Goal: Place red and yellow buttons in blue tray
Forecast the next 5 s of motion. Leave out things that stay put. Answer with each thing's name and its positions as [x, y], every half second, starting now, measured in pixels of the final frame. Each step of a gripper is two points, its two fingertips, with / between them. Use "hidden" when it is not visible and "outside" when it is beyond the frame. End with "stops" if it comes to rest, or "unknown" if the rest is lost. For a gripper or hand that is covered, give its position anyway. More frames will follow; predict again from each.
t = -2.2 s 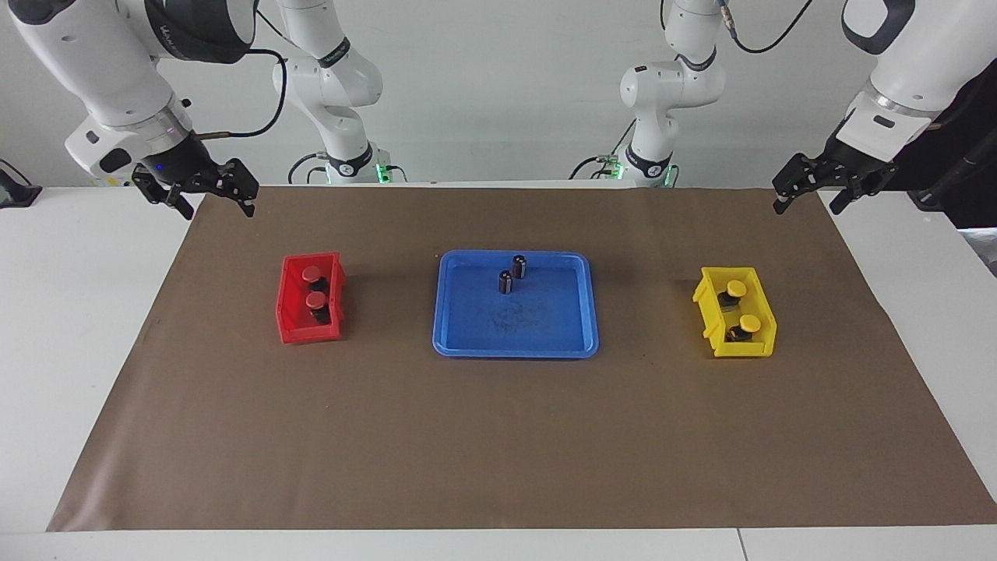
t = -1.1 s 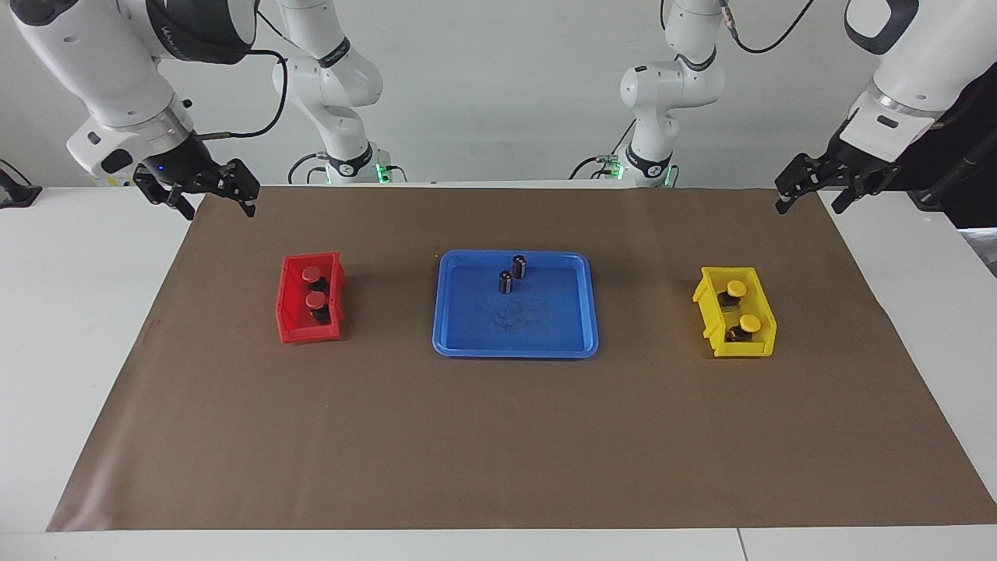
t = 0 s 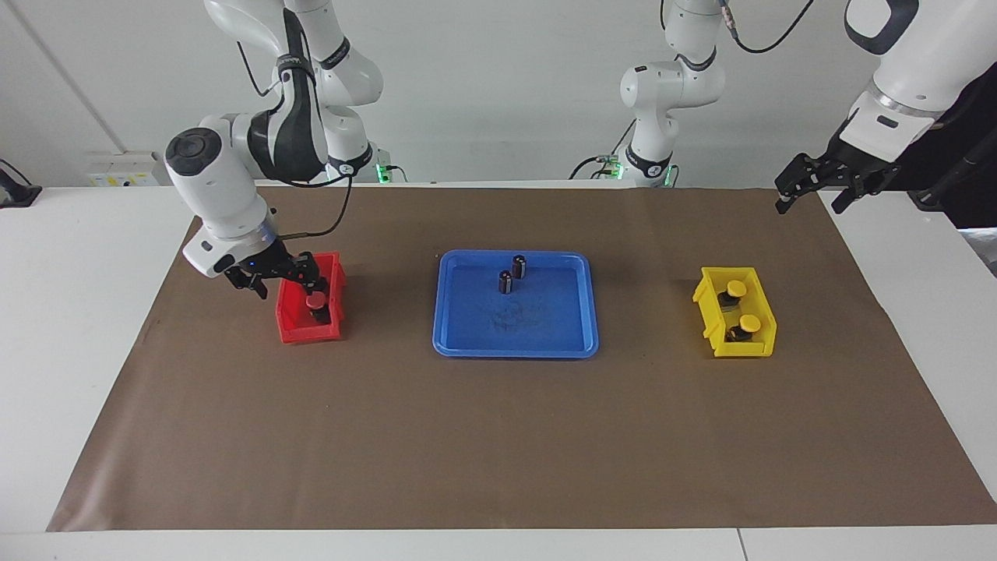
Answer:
red push button: [318, 307] [318, 307] [318, 307] [318, 307] [318, 307] [318, 307] [318, 307] [318, 307] [320, 298] [324, 283] [452, 278]
robot's left gripper: [785, 210]/[837, 209] [785, 210]/[837, 209] [785, 210]/[837, 209] [785, 210]/[837, 209] [785, 210]/[837, 209] [784, 210]/[837, 209] [784, 210]/[837, 209] [784, 210]/[837, 209] [783, 209]/[834, 208] [779, 259]/[826, 255] [761, 318]/[791, 316]
robot's right gripper: [266, 295]/[308, 292] [283, 302]/[320, 298] [286, 305]/[321, 301] [289, 305]/[323, 302] [290, 304]/[324, 301] [291, 305]/[325, 301] [295, 306]/[324, 304] [301, 307]/[320, 305] [295, 298]/[315, 296] [304, 279]/[326, 276] [438, 275]/[459, 275]

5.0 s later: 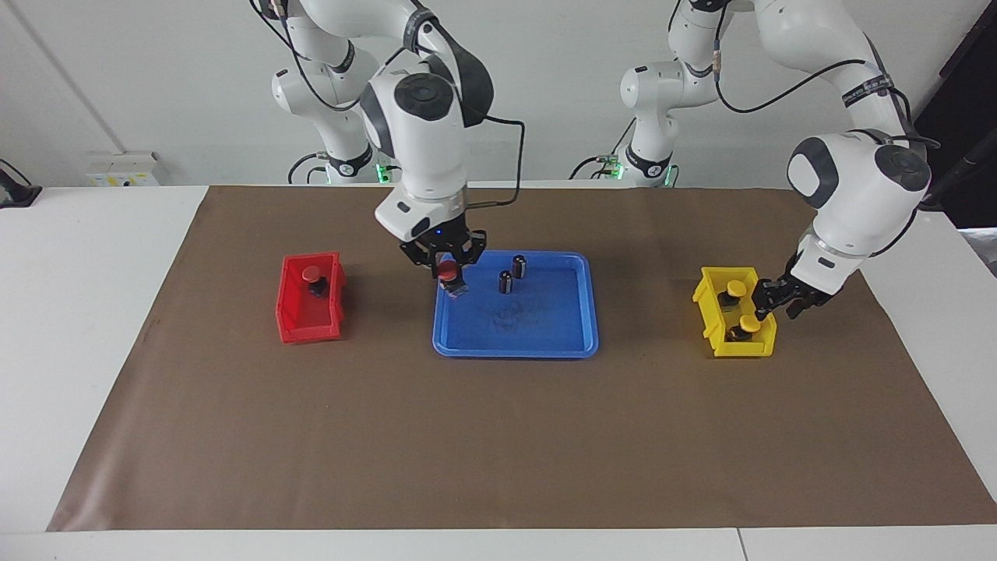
red push button: [450, 277] [501, 305] [506, 318] stops
yellow push button: [745, 329] [745, 329] [745, 329] [746, 326] [754, 312] [763, 298] [690, 300] [589, 307] [542, 321] stops
robot's left gripper: [761, 318]/[792, 316] [748, 325]/[781, 322] [741, 325]/[773, 322] [733, 328]/[765, 324] [737, 328]/[761, 325] [747, 309]/[765, 307] [711, 292]/[731, 289] [557, 298]/[576, 296] [533, 318]/[551, 315] [528, 317]/[557, 312] [575, 282]/[618, 273]
robot's right gripper: [435, 276]/[457, 275] [492, 305]/[512, 306] [493, 315]/[512, 316] [483, 316]/[520, 317] [342, 298]/[392, 297] [277, 270]/[317, 269] [290, 281]/[324, 279] [291, 279]/[323, 277] [294, 281]/[325, 279] [302, 281]/[322, 279] [295, 273]/[315, 272]

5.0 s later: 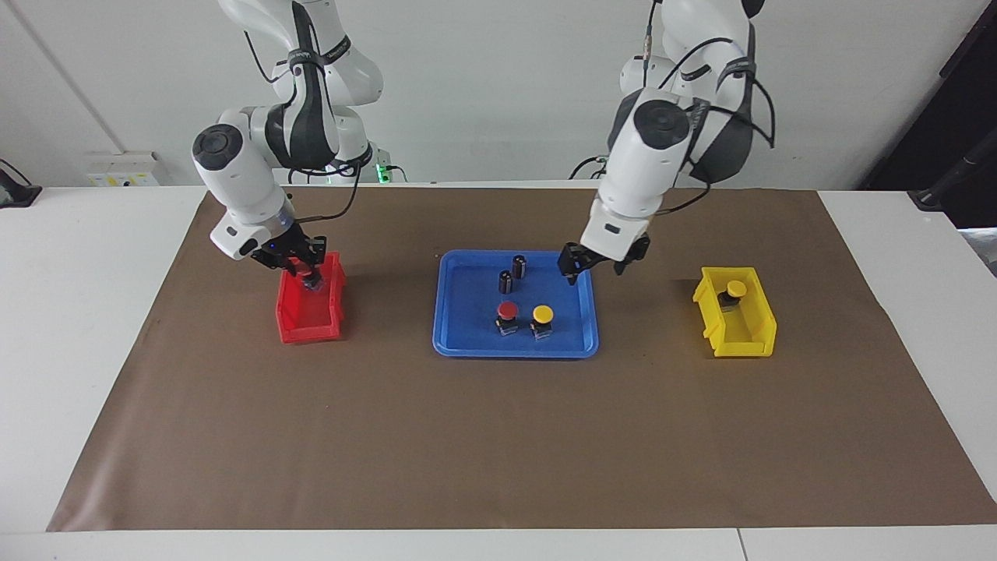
red push button: [308, 274] [323, 271] [441, 296] [457, 307] stops
yellow push button: [732, 295] [732, 295] [732, 295] [732, 295] [732, 295] [732, 295] [732, 295] [732, 295] [755, 262] [668, 284] [586, 317]
robot's left gripper: [572, 283]/[615, 273] [739, 273]/[783, 266] [750, 271]/[781, 269] [733, 279]/[763, 277] [729, 287]/[759, 284] [727, 291]/[757, 289] [723, 297]/[752, 295] [726, 297]/[744, 295] [755, 260]/[774, 258] [612, 297]/[629, 292] [579, 318]/[595, 312]
robot's right gripper: [296, 274]/[315, 272] [301, 269]/[323, 267] [433, 295]/[454, 294] [446, 306]/[465, 305] [448, 311]/[477, 309] [375, 294]/[425, 299] [238, 222]/[293, 228] [157, 202]/[214, 204] stops

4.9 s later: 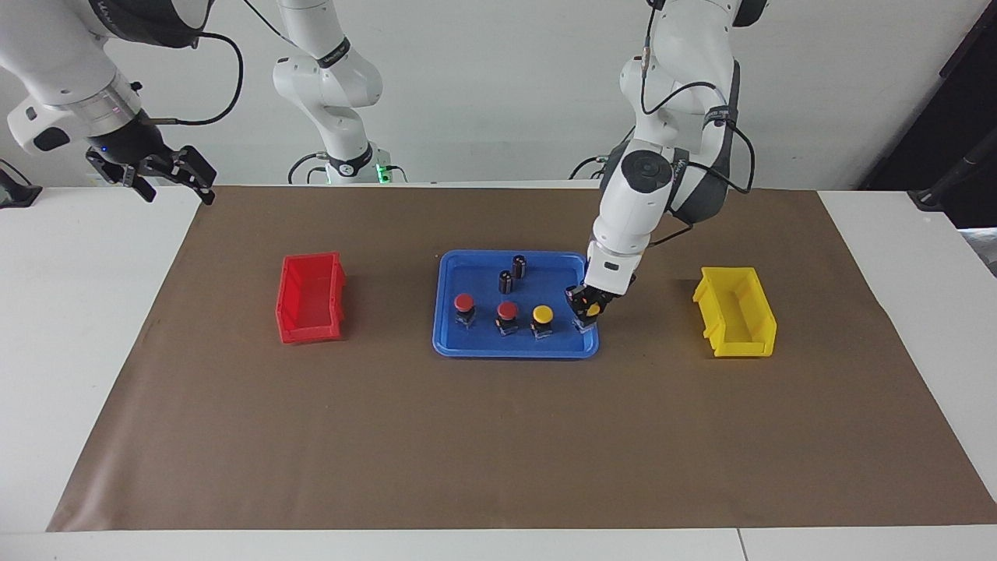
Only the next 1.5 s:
robot's left gripper: [581, 318]/[597, 312] [569, 324]/[585, 318] [564, 327]/[595, 314] [623, 273]/[668, 263]

